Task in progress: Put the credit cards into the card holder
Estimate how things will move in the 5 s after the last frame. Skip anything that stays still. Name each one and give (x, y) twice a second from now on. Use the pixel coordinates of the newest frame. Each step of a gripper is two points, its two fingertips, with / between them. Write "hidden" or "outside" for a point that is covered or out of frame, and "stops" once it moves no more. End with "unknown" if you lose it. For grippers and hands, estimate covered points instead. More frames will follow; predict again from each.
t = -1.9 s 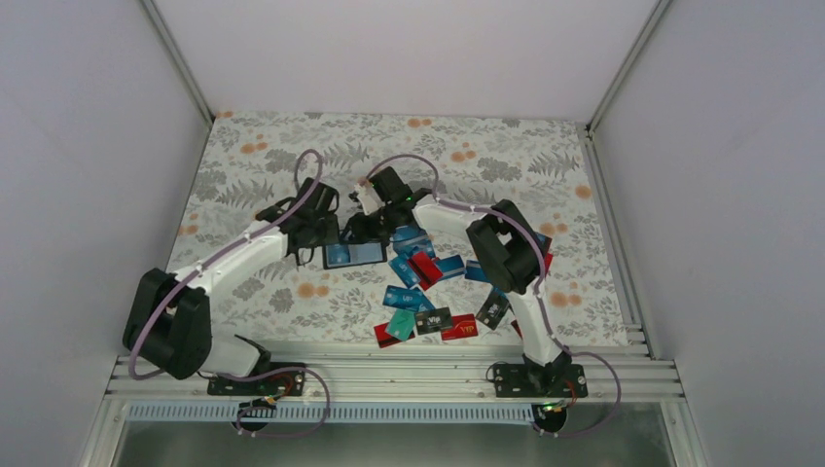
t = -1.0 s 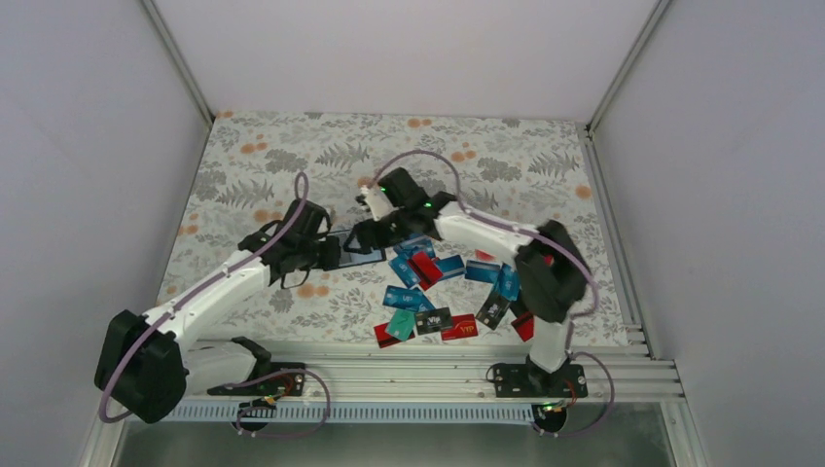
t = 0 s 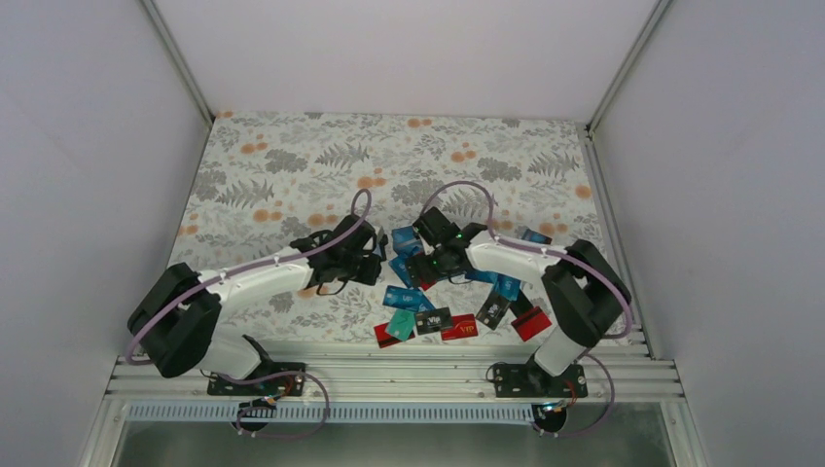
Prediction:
red card with black stripe: (420, 270) (411, 270) (402, 270) stops
robot's left gripper: (374, 268)/(380, 269) (368, 269)/(375, 271) (373, 269)/(379, 270) (383, 271)/(389, 272) (382, 275)/(394, 277) (391, 273)/(399, 274) (393, 280)/(401, 280) (400, 280)/(406, 280) (393, 273)/(398, 273) (377, 271)/(385, 272) (385, 305)/(393, 308)
robot's right gripper: (409, 276)/(443, 264) (410, 272)/(433, 263) (400, 276)/(414, 270) (405, 281)/(424, 278) (397, 280)/(413, 283) (398, 282)/(410, 288) (402, 272)/(413, 278) (400, 269)/(410, 274) (399, 271)/(407, 276) (407, 268)/(421, 271) (423, 312)/(443, 314)

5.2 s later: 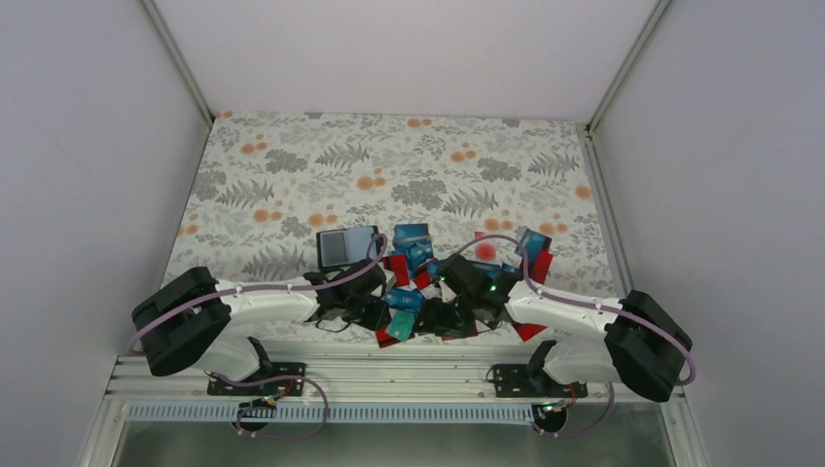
red card with black stripe: (391, 333) (391, 333) (392, 335) (392, 339) (392, 343) (397, 335) (400, 300) (388, 236) (369, 227) (355, 234) (355, 236)
teal card: (401, 324) (400, 322) (400, 321) (401, 321) (402, 320) (398, 315) (393, 304) stops
robot's left gripper: (381, 317)/(389, 320) (383, 318)/(392, 322) (382, 324)/(390, 327) (384, 329)/(392, 331) (387, 337)/(395, 339) (390, 350)/(397, 351) (379, 296)/(391, 298) (345, 242)/(361, 243) (313, 239)/(325, 236) (307, 248)/(318, 244) (310, 246)/(321, 242)
robot's right gripper: (414, 329)/(435, 333) (390, 343)/(411, 352) (380, 342)/(398, 355) (386, 340)/(400, 353) (391, 344)/(397, 349) (395, 341)/(395, 341) (416, 316)/(417, 317) (409, 239)/(409, 239) (369, 238)/(369, 238) (362, 242)/(362, 242) (361, 243)/(361, 243)

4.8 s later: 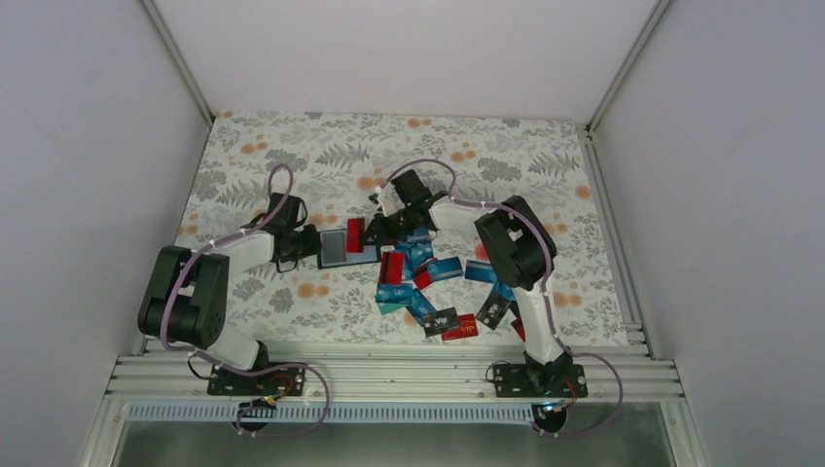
red card with black stripe: (356, 235) (353, 240) (352, 241) (351, 244) (348, 246) (344, 249) (339, 247) (335, 245) (332, 245) (331, 246) (338, 245)
robot's right gripper: (361, 242)/(362, 242) (359, 246)/(360, 247) (358, 247)/(359, 247) (358, 250)/(359, 250) (355, 252)/(356, 253) (352, 257)/(353, 257) (345, 253)/(346, 253) (342, 251)/(343, 252) (339, 251)/(340, 252) (333, 251)/(340, 255) (331, 247)/(348, 252)

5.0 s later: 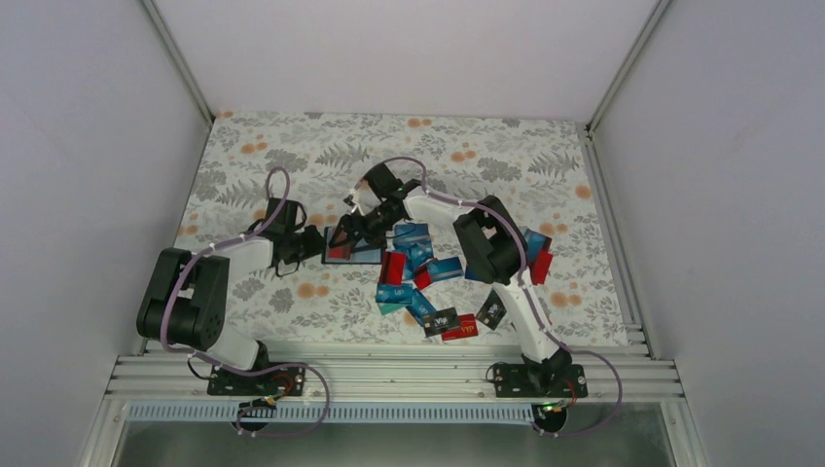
red card with black stripe: (392, 268) (394, 267) (394, 267) (394, 267) hidden (394, 271) (396, 275) (401, 280) (413, 284) stops
robot's left gripper: (315, 247)/(324, 243) (306, 252)/(317, 248) (295, 239)/(313, 233) (346, 244)/(371, 247) (376, 262)/(407, 274) (382, 262)/(411, 275) (392, 263)/(412, 271) (387, 267)/(407, 275) (395, 260)/(419, 270) (397, 268)/(425, 286) (402, 271)/(428, 290)
robot's right gripper: (331, 247)/(349, 252) (334, 245)/(359, 246) (353, 229)/(384, 226) (414, 253)/(450, 255) (446, 242)/(482, 251) (451, 241)/(485, 251) (455, 240)/(488, 251) (455, 239)/(488, 250) (450, 240)/(481, 250) stops

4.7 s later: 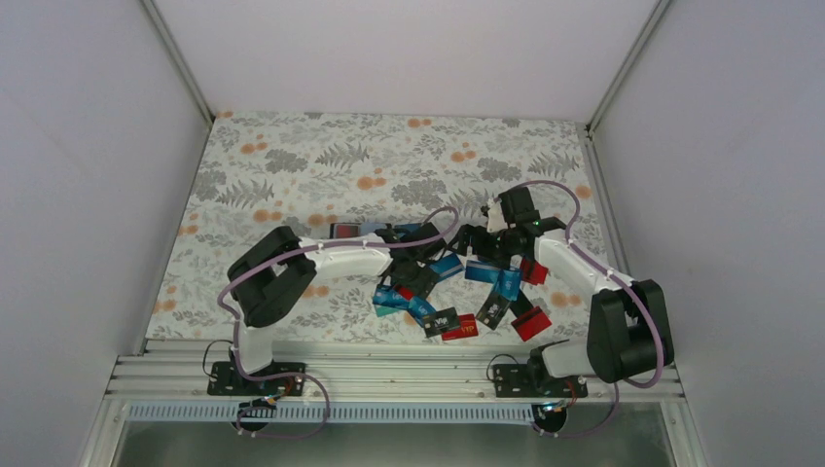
robot's left gripper: (401, 269)/(429, 288) (408, 276)/(428, 290) (410, 277)/(426, 289) (409, 267)/(425, 276) (389, 279)/(395, 281) (392, 280)/(395, 281) (390, 288)/(393, 289) stops
robot's right gripper: (449, 246)/(479, 257) (450, 247)/(480, 257) (450, 251)/(480, 261) (446, 256)/(472, 267) (430, 267)/(447, 276) (422, 273)/(437, 281) (422, 276)/(437, 284) (418, 275)/(432, 282) (415, 277)/(426, 283) (412, 275)/(421, 282) (410, 272)/(418, 279)

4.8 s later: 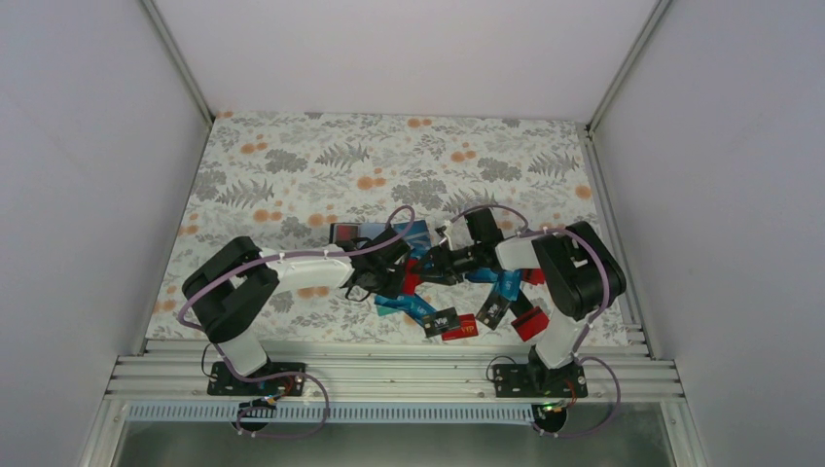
red card with black stripe: (411, 276) (411, 273) (411, 271) (406, 249) (399, 244) (393, 251) (391, 250) (390, 243) (366, 225) (335, 216) (333, 223)
robot's left gripper: (394, 287)/(396, 287) (395, 286)/(397, 287) (394, 286)/(396, 287) (375, 258)/(387, 262) (362, 221)/(373, 227) (375, 229)/(379, 238) (377, 243)/(379, 248) (380, 242)/(380, 242) (359, 216)/(359, 217) (322, 213)/(323, 213) (324, 226)/(325, 226)
robot's right gripper: (411, 272)/(419, 278) (406, 278)/(412, 283) (410, 283)/(410, 283) (407, 257)/(408, 257) (401, 251)/(401, 251) (397, 262)/(397, 261) (395, 260)/(394, 259) (391, 256)/(391, 254) (387, 247)/(395, 236) (384, 244)/(398, 238) (382, 241)/(397, 239)

